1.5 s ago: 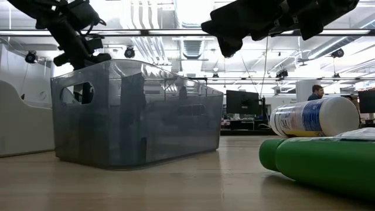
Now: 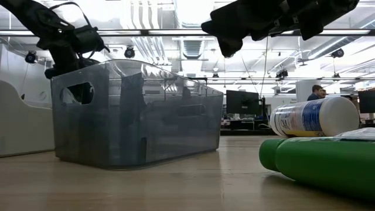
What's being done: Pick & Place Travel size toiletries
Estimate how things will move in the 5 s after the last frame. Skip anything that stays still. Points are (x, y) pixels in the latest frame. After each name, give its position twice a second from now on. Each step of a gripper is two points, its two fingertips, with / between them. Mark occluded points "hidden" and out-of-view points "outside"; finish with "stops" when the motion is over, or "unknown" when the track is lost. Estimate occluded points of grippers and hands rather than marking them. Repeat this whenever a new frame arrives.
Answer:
clear bag of white cotton items: (362, 142) (362, 142) (362, 142) (362, 142) (362, 142) (362, 142) (362, 142) (362, 142) (362, 142) (359, 142) (354, 139)
robot's left gripper: (80, 100)/(86, 104) (90, 92)/(97, 94) (102, 84)/(108, 84) (123, 70)/(128, 68) (138, 52)/(141, 48) (152, 31)/(152, 24) (156, 18)/(152, 7) (154, 3)/outside (152, 0)/outside (152, 3)/outside (152, 3)/outside
robot's right gripper: (211, 17)/(204, 27) (210, 20)/(205, 25) (209, 21)/(206, 23) (209, 20)/(205, 24) (210, 19)/(205, 25) (217, 19)/(209, 30) (254, 43)/(239, 58) (329, 70)/(311, 81) outside/(365, 118) (374, 131)/(347, 136) (355, 138)/(346, 139)

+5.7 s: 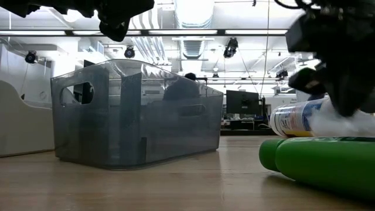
clear bag of white cotton items: (345, 124) (294, 78) (243, 32) (235, 32) (234, 30) (234, 31) (234, 32) (228, 36) (203, 36) (179, 36) (156, 35)
robot's left gripper: (152, 3)/outside (154, 8)/outside (160, 13)/outside (179, 19)/outside (214, 13)/outside (214, 16)/(223, 6) (215, 20)/(217, 18) (212, 25)/(212, 25) (200, 19)/(200, 19) (173, 19)/(173, 19) (141, 19)/(141, 19)
robot's right gripper: (344, 119)/(344, 119) (277, 61)/(277, 61) (247, 25)/(247, 25) (239, 24)/(239, 24) (239, 23)/(239, 23) (239, 23)/(239, 23) (239, 23)/(239, 23) (240, 21)/(238, 25) (241, 19)/(237, 27) (243, 20)/(238, 29) outside/(231, 9)

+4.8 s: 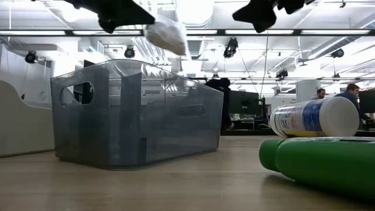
clear bag of white cotton items: (166, 36) (149, 38) (137, 49) (126, 65) (118, 74) (111, 81) hidden hidden hidden hidden hidden
robot's left gripper: (154, 21)/(154, 21) (131, 23)/(131, 23) (128, 36)/(128, 36) (119, 53)/(119, 53) (108, 55)/(108, 55) (92, 71)/(92, 71) (86, 90)/(86, 90) (82, 98)/(83, 98) (79, 99)/(82, 100) (77, 98)/(86, 100) (96, 82)/(104, 81)
robot's right gripper: outside/(235, 18) outside/(232, 14) outside/(248, 22) (254, 25)/(239, 39) (248, 31)/(238, 43) (259, 22)/(244, 37) (258, 24)/(245, 36) (260, 24)/(245, 39) (263, 25)/(244, 42) (264, 23)/(243, 43) (264, 22)/(243, 43)

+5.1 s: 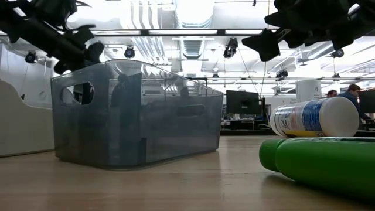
clear bag of cotton balls: hidden hidden hidden hidden hidden hidden hidden hidden hidden (328, 83) (294, 66)
robot's left gripper: (103, 77)/(110, 76) (117, 60)/(122, 56) (131, 52)/(134, 46) (139, 43)/(141, 35) (143, 36)/(143, 27) (143, 29)/(143, 19) (144, 24)/(145, 14) (144, 24)/(145, 14) (144, 24)/(145, 14) (145, 22)/(145, 11) (148, 27)/(149, 16)
robot's right gripper: (264, 21)/(242, 42) (263, 18)/(243, 44) (272, 30)/(254, 60) (326, 36)/(305, 73) outside outside outside outside outside (345, 85)/(344, 85) (294, 65)/(294, 65)

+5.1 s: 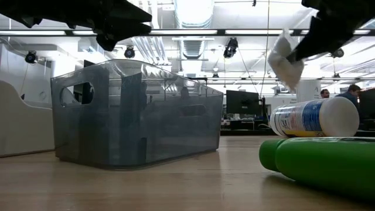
clear bag of cotton balls: (286, 62) (268, 48) (260, 40) (253, 33) (237, 36) (228, 35) (226, 35) (226, 35) (224, 38) (215, 37) (190, 34)
robot's left gripper: (150, 29)/(151, 19) (160, 38)/(162, 29) (171, 34)/(174, 23) (205, 28)/(211, 20) (212, 30)/(219, 23) (213, 30)/(219, 22) (214, 33)/(216, 31) (214, 32)/(215, 31) (214, 33)/(215, 32) (204, 35)/(205, 34) (184, 30)/(185, 29)
robot's right gripper: (289, 61)/(289, 61) (272, 47)/(272, 48) (263, 37)/(263, 38) (256, 33)/(257, 34) (241, 35)/(241, 36) (229, 35)/(229, 35) (228, 33)/(228, 34) (227, 31)/(229, 35) (229, 35)/(232, 42) (237, 32)/(237, 42) (242, 40)/(242, 46)

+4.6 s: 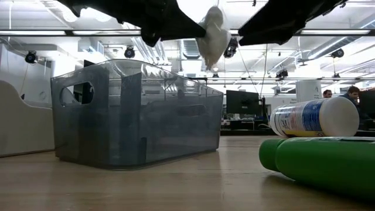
clear bag of cotton balls: (213, 36) (184, 33) (158, 38) (140, 56) (127, 70) (117, 82) hidden hidden hidden hidden hidden
robot's left gripper: (202, 33)/(203, 32) (177, 30)/(178, 29) (145, 33)/(146, 32) (130, 53)/(130, 52) (118, 67)/(119, 67) (105, 77)/(106, 77) (97, 88)/(98, 88) (90, 101)/(91, 101) (86, 100)/(90, 102) (84, 95)/(91, 97) (92, 87)/(99, 87)
robot's right gripper: (239, 35)/(240, 44) (243, 41)/(243, 46) (247, 34)/(247, 40) (257, 32)/(255, 37) (264, 44)/(262, 47) (267, 54)/(266, 56) stops

